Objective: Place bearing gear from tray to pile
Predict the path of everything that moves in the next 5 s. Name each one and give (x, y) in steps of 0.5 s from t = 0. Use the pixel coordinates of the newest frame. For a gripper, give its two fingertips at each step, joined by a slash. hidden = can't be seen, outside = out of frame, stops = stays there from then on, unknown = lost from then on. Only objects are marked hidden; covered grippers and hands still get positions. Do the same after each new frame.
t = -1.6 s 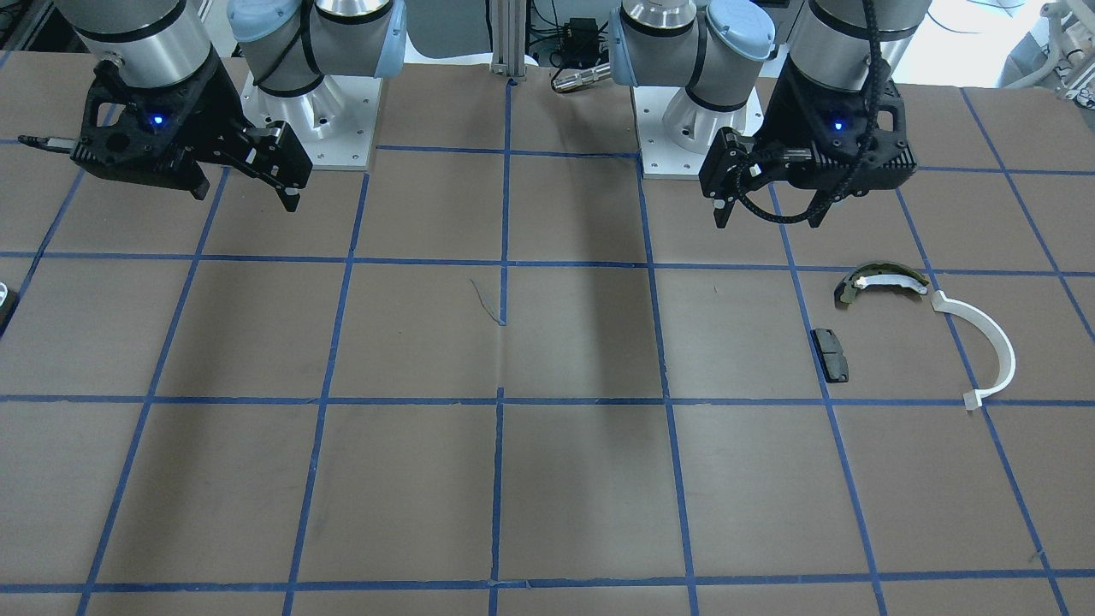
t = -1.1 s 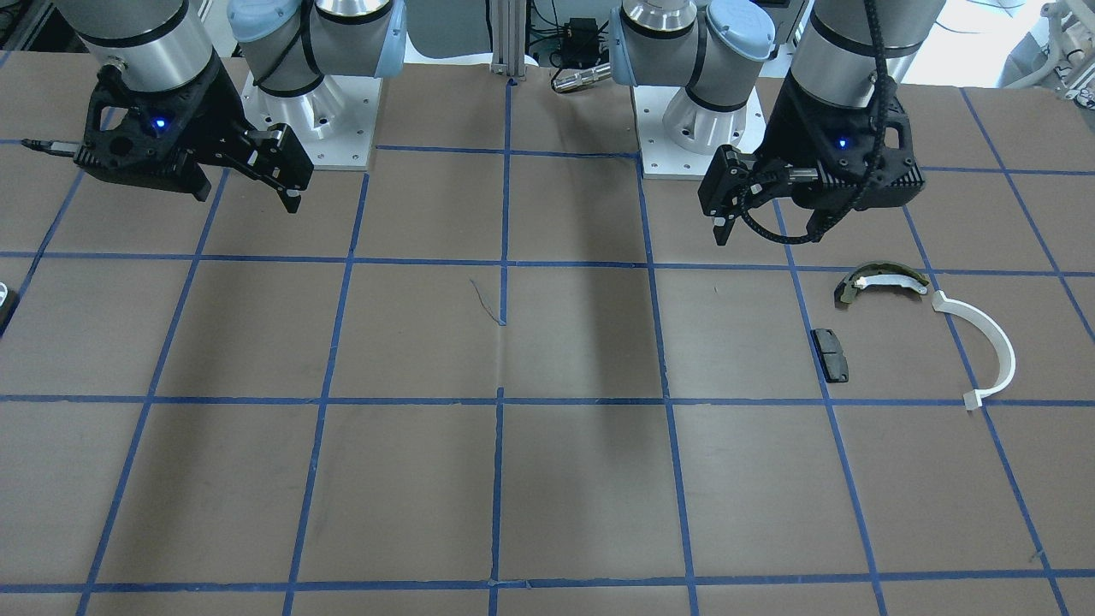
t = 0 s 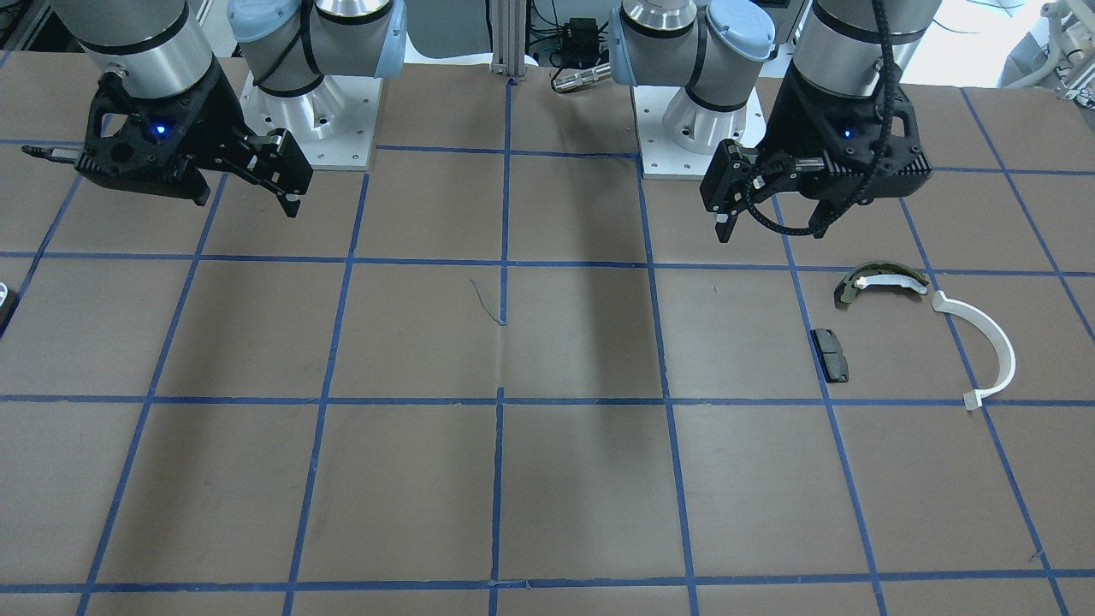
robot's right gripper: (293, 212)/(211, 201) (291, 215)/(209, 203) (205, 238)/(126, 223) (55, 273)/outside outside outside outside outside outside outside outside

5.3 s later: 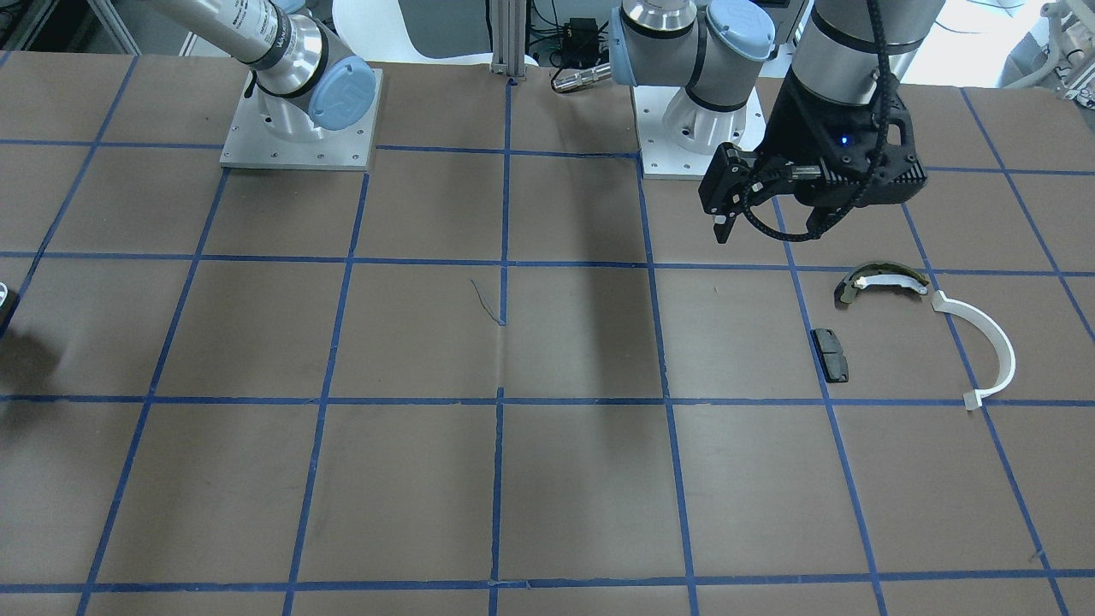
small black bearing gear: hidden hidden hidden hidden (222, 375) (328, 366) (445, 357) (544, 349) (544, 349) hidden hidden
robot's left gripper: (807, 234)/(722, 238) (807, 234)/(722, 237) (807, 233)/(723, 237) (807, 232)/(723, 235) (807, 231)/(723, 235) (807, 231)/(723, 235) (796, 233)/(713, 231) (789, 229)/(707, 225) (769, 250)/(692, 248) (691, 303)/(623, 303) (613, 334)/(552, 337)
robot's right gripper: outside outside outside (20, 334)/(7, 334) (225, 362)/(213, 360) (446, 346)/(435, 342) (547, 335)/(537, 331) (556, 340)/(533, 332) (480, 361)/(424, 336) (322, 383)/(263, 357) (149, 365)/(89, 346)

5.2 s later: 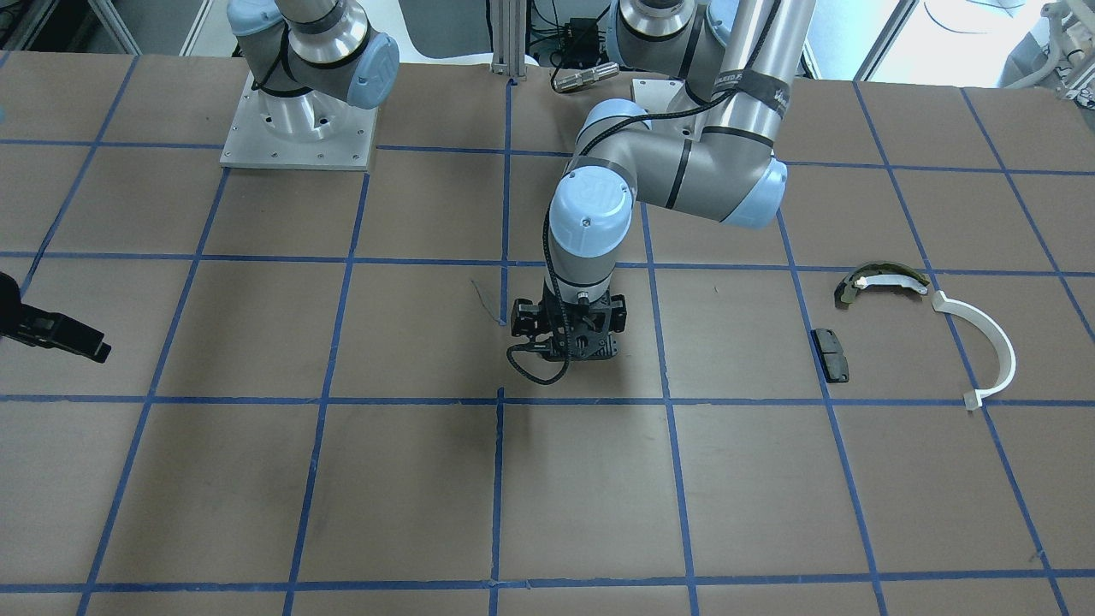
robot's left gripper: (594, 340)/(534, 342) (580, 348)/(522, 349) (572, 350)/(527, 351) (558, 352)/(542, 352) (592, 358)/(576, 358) (754, 345)/(738, 346) (878, 331)/(863, 331) (908, 345)/(893, 344) (920, 348)/(887, 344) (952, 344)/(891, 336) (924, 315)/(851, 313)
robot's right gripper: (103, 355)/(40, 340) (7, 333)/outside outside outside outside outside outside outside outside (60, 373)/(44, 370) (284, 378)/(270, 372)

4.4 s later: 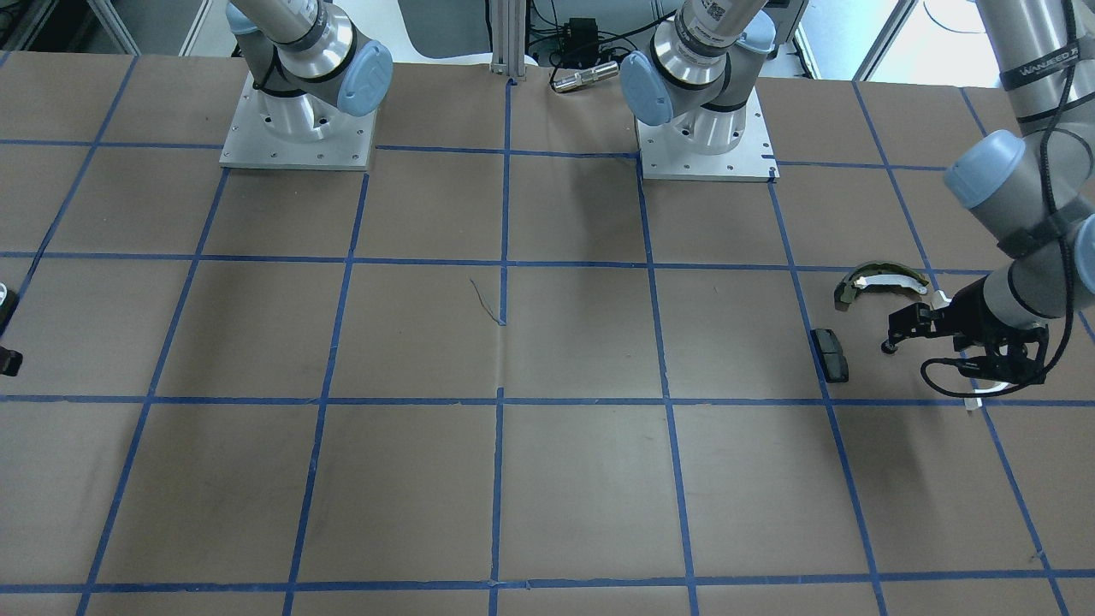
robot's left gripper: (951, 346)/(891, 339) (940, 325)/(870, 321) (844, 277)/(765, 279) (788, 238)/(709, 237) (777, 249)/(698, 247) (761, 259)/(684, 258) (647, 294)/(579, 294) (572, 329)/(512, 332) (557, 339)/(500, 342) (558, 351)/(505, 351) (548, 348)/(531, 347)
robot's right gripper: (18, 369)/(2, 366) (226, 380)/(212, 375) (428, 366)/(414, 360) (525, 346)/(513, 341) (534, 355)/(497, 338) (419, 338)/(360, 315) (311, 263)/(238, 241) (286, 233)/(205, 211) (297, 231)/(217, 210) (313, 231)/(232, 218) (318, 221)/(234, 216)

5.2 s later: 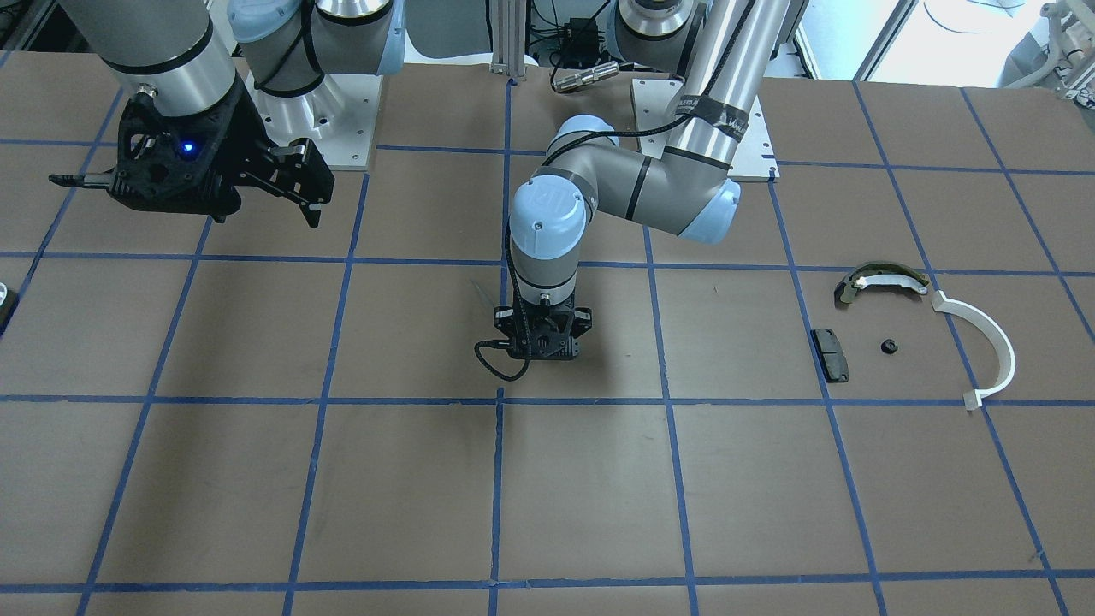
robot's left gripper: (550, 348)/(534, 348) (616, 341)/(598, 342) (791, 319)/(773, 320) (911, 329)/(894, 328) (898, 344)/(883, 343) (874, 347)/(860, 346) (897, 350)/(864, 347) (916, 327)/(856, 324) (848, 270)/(781, 277) (763, 240)/(686, 243) (747, 230)/(668, 228)

